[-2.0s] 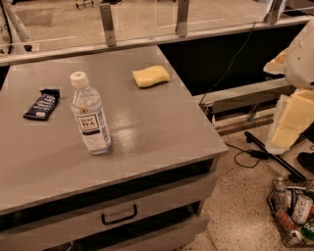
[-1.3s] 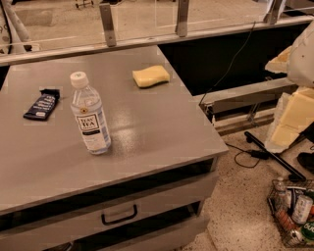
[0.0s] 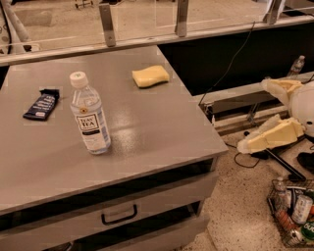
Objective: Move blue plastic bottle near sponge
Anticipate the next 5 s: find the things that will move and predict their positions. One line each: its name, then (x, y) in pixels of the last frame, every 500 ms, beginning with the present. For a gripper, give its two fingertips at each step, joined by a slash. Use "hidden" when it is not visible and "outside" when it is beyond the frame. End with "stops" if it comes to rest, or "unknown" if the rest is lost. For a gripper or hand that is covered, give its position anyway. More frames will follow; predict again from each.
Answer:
robot gripper: (239, 149)/(262, 84) (230, 145)/(255, 79) (227, 144)/(252, 76) (204, 150)/(233, 84) (178, 160)/(209, 93) (153, 163)/(185, 96) (129, 167)/(160, 99) (123, 168)/(154, 100) (111, 169)/(142, 103) (94, 167)/(129, 106) (82, 165)/(119, 106)

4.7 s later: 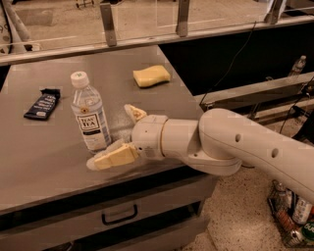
clear plastic tea bottle: (90, 116) (90, 116) (85, 119) (79, 123) (85, 120) (101, 116) (134, 110) (170, 102) (184, 94) (173, 83) (157, 79)
robot gripper: (88, 165)/(126, 107) (79, 166)/(116, 106) (75, 157)/(102, 112) (73, 147)/(89, 118) (79, 143)/(95, 115) (94, 138)/(112, 112) (124, 130)/(144, 109) (156, 119)/(178, 103) (168, 109)/(192, 96) (158, 101)/(181, 87) (143, 97)/(165, 81)

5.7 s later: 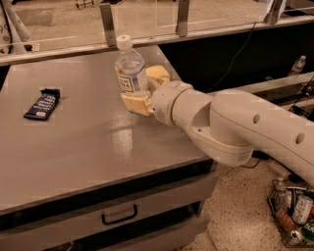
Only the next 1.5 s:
clear plastic tea bottle: (132, 77) (155, 77) (166, 71) (163, 69)
robot gripper: (122, 96)/(141, 77) (145, 93)/(164, 77) (156, 86)/(175, 73) (153, 84)/(171, 71)

